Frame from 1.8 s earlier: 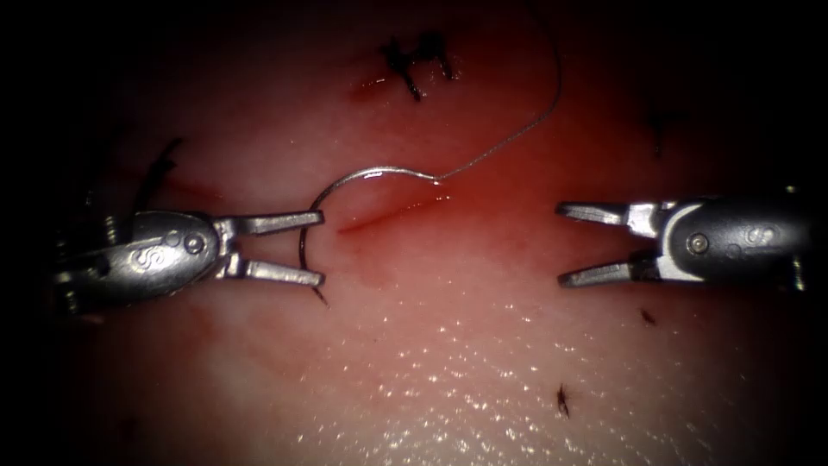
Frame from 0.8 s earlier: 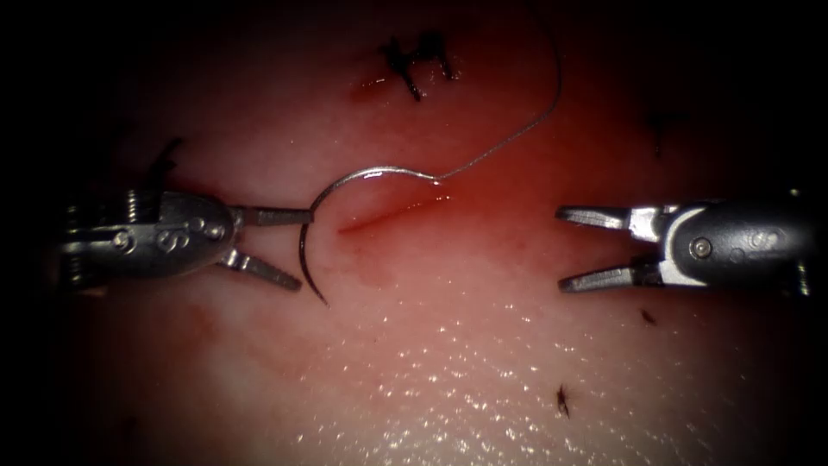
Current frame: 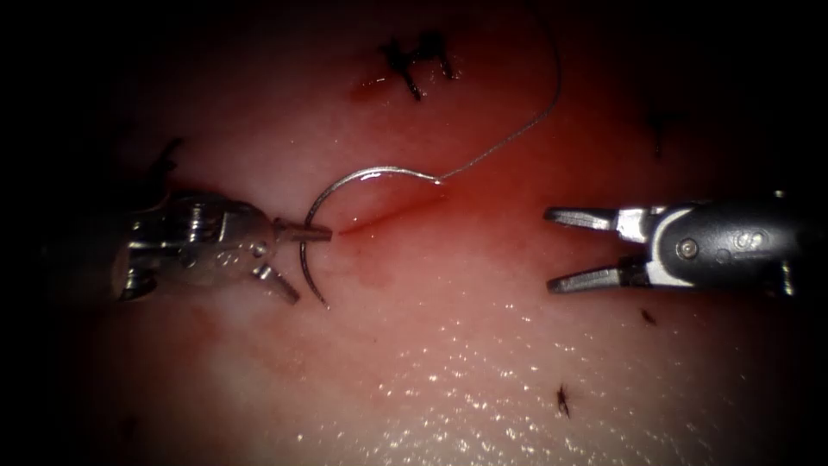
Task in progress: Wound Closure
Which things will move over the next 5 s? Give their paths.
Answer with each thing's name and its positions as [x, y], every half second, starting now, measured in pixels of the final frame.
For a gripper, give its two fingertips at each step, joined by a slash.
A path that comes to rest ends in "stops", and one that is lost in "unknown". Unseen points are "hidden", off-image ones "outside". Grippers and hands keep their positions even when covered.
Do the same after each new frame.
curved suture needle with thread: [347, 212] [317, 207] [299, 207] [335, 223] [370, 240] [400, 255] [405, 261] [410, 264] [418, 263] [431, 234] [416, 147]
left gripper: [331, 234]/[296, 300] [330, 253]/[311, 290] [337, 272]/[330, 286] [370, 291]/[363, 308] [404, 311]/[396, 329] [432, 327]/[425, 346] [441, 332]/[432, 350] [447, 334]/[437, 352] [447, 321]/[428, 361] [418, 267]/[377, 376] [383, 278]/[383, 304]
right gripper: [545, 214]/[547, 285] [542, 215]/[545, 286] [531, 210]/[533, 282] [480, 180]/[479, 254] [430, 151]/[426, 227] [386, 133]/[382, 210] [369, 165]/[377, 236] [362, 184]/[368, 230] [363, 196]/[364, 218] [379, 167]/[381, 189] [367, 84]/[371, 105]

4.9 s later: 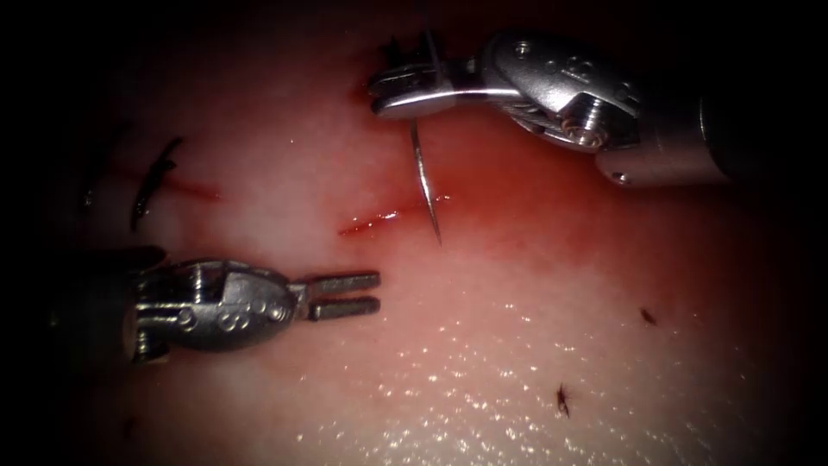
curved suture needle with thread: [418, 149] [410, 139] [403, 129] [396, 124] [392, 138] [391, 167] [392, 160] [375, 147] [365, 154] [368, 166] [371, 177]
left gripper: [379, 278]/[379, 306] [397, 275]/[397, 297] [415, 272]/[415, 288] [428, 270]/[428, 282] [420, 274]/[420, 287] [412, 277]/[412, 290] [408, 278]/[408, 291] [407, 283]/[407, 296] [406, 287]/[406, 300] stops
right gripper: [369, 85]/[373, 106] [362, 78]/[365, 101] [356, 72]/[358, 96] [350, 70]/[351, 96] [348, 91]/[348, 114] [345, 122]/[344, 146] [351, 121]/[349, 145] [336, 110]/[334, 133] [325, 117]/[324, 137] [329, 130]/[328, 146] [334, 142]/[333, 155]

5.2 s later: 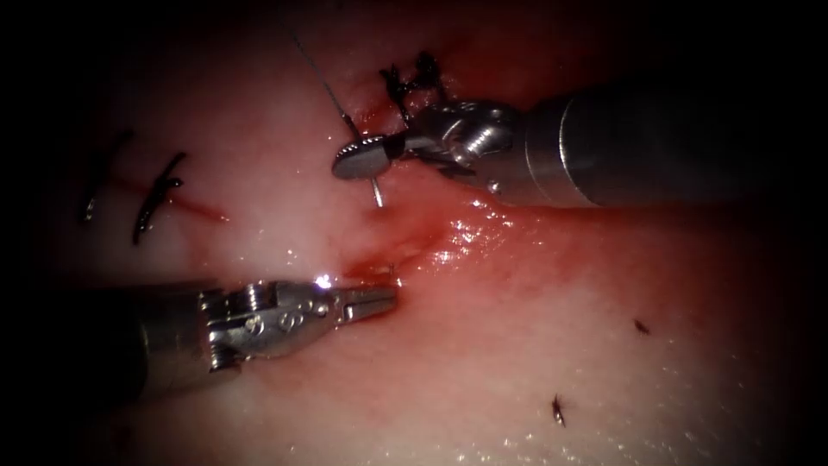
curved suture needle with thread: [376, 197] [387, 252] [383, 223] [384, 223] [386, 241] [388, 238] [393, 230] [394, 220] [392, 217] [395, 248] [400, 292]
left gripper: [393, 293]/[395, 306] [387, 291]/[388, 304] [386, 285]/[387, 299] [386, 285]/[387, 299] [382, 290]/[383, 303] [386, 287]/[388, 300] [407, 274]/[411, 310] [422, 252]/[426, 296] [422, 247]/[427, 277] [428, 276]/[433, 297] [444, 325]/[450, 347]
right gripper: [335, 158]/[334, 171] [348, 199]/[345, 238] [345, 168]/[349, 227] [336, 105]/[331, 167] [338, 168]/[334, 184] [412, 122]/[410, 163] [460, 117]/[459, 163] [458, 126]/[455, 169] [458, 135]/[454, 176] [458, 145]/[455, 177] [457, 162]/[455, 177]

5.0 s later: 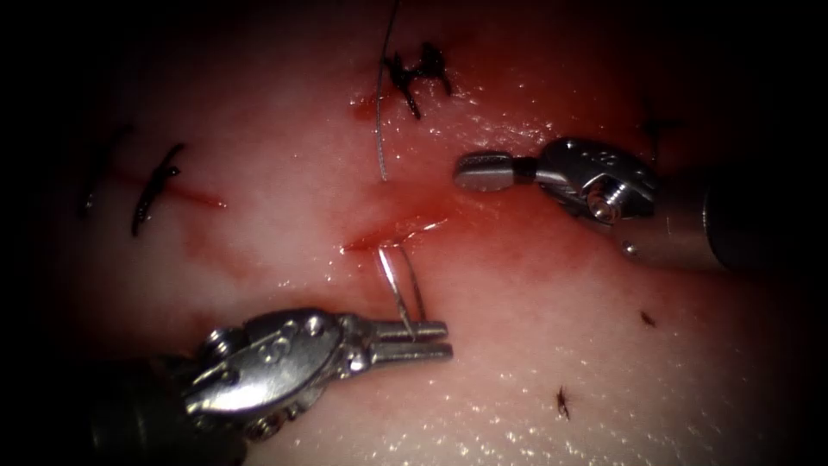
curved suture needle with thread: [400, 295] [406, 188] [412, 144] [444, 198] [446, 210] [447, 213] [459, 201] [456, 191] [438, 227] [434, 235] [406, 196]
left gripper: [445, 329]/[452, 351] [452, 228]/[461, 259] [453, 185]/[461, 212] [476, 240]/[480, 258] [478, 251]/[477, 268] [480, 255]/[479, 273] [453, 224]/[460, 308] [401, 219]/[412, 282] [382, 221]/[383, 233] [386, 225]/[384, 238] [388, 229]/[379, 248]
right gripper: [457, 163]/[455, 177] [453, 145]/[456, 210] [469, 139]/[478, 214] [458, 145]/[456, 196] [443, 169]/[437, 211] [427, 175]/[419, 214] [427, 174]/[423, 193] [416, 153]/[414, 166] [385, 160]/[386, 183] [382, 164]/[383, 192] [359, 130]/[360, 156]

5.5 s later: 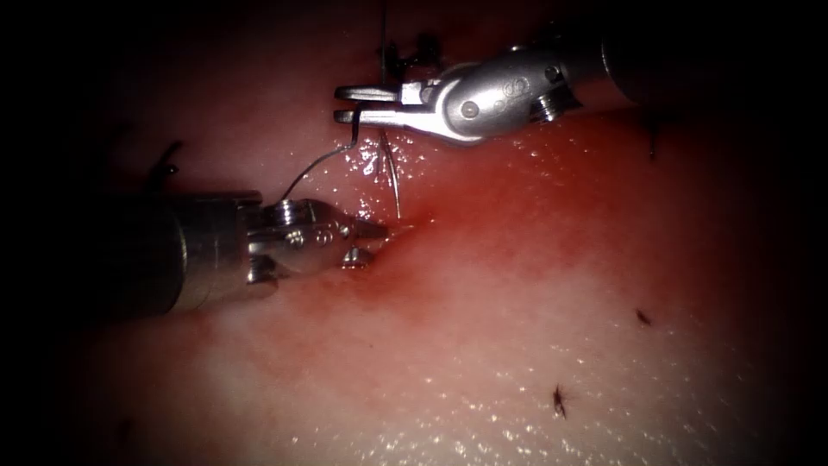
curved suture needle with thread: [376, 153] [380, 156] [383, 149] [380, 156] [374, 178] [375, 206] [386, 206] stops
left gripper: [389, 233]/[373, 259] [391, 234]/[374, 259] [392, 237]/[375, 260] [391, 238]/[373, 261] [388, 236]/[370, 261] [387, 233]/[367, 261] [385, 263]/[385, 294] [402, 296]/[410, 325] [429, 328]/[436, 354] [439, 336]/[444, 359] [437, 330]/[441, 351]
right gripper: [335, 92]/[335, 116] [340, 94]/[338, 117] [342, 86]/[340, 110] [340, 95]/[337, 120] [334, 120]/[332, 144] [334, 157]/[333, 181] [353, 151]/[351, 175] [356, 150]/[354, 173] [349, 148]/[349, 171] [346, 139]/[346, 161] [344, 127]/[342, 149]

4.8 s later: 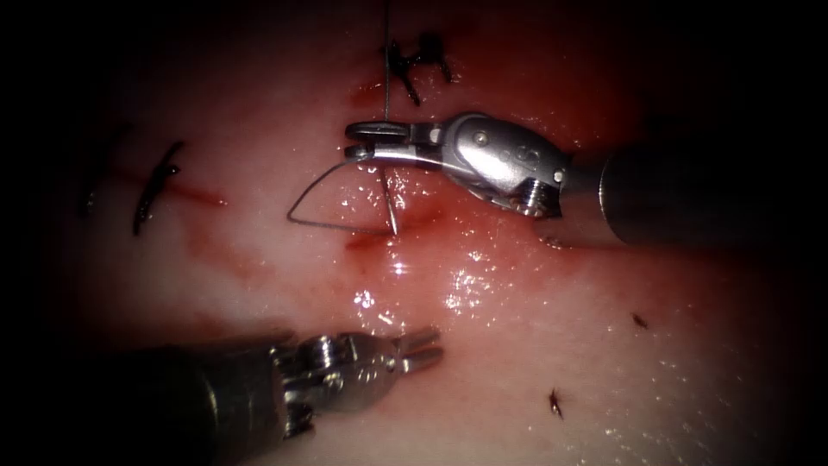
curved suture needle with thread: [384, 203] [381, 208] [381, 218] [383, 226] [381, 239] [384, 265] [389, 287] [392, 271] [391, 226] [390, 219] [389, 216]
left gripper: [439, 333]/[442, 353] [431, 332]/[434, 352] [425, 339]/[426, 359] [419, 346]/[421, 365] [405, 351]/[407, 369] [388, 353]/[389, 371] [372, 349]/[374, 368] [360, 322]/[366, 355] [379, 276]/[390, 331] [418, 263]/[425, 306] [426, 268]/[430, 289]
right gripper: [345, 131]/[345, 153] [340, 130]/[339, 151] [337, 141]/[338, 161] [337, 159]/[339, 176] [335, 181]/[336, 198] [344, 213]/[344, 229] [355, 239]/[356, 253] [384, 203]/[388, 229] [435, 128]/[445, 172] [463, 132]/[473, 177] [464, 140]/[474, 189]

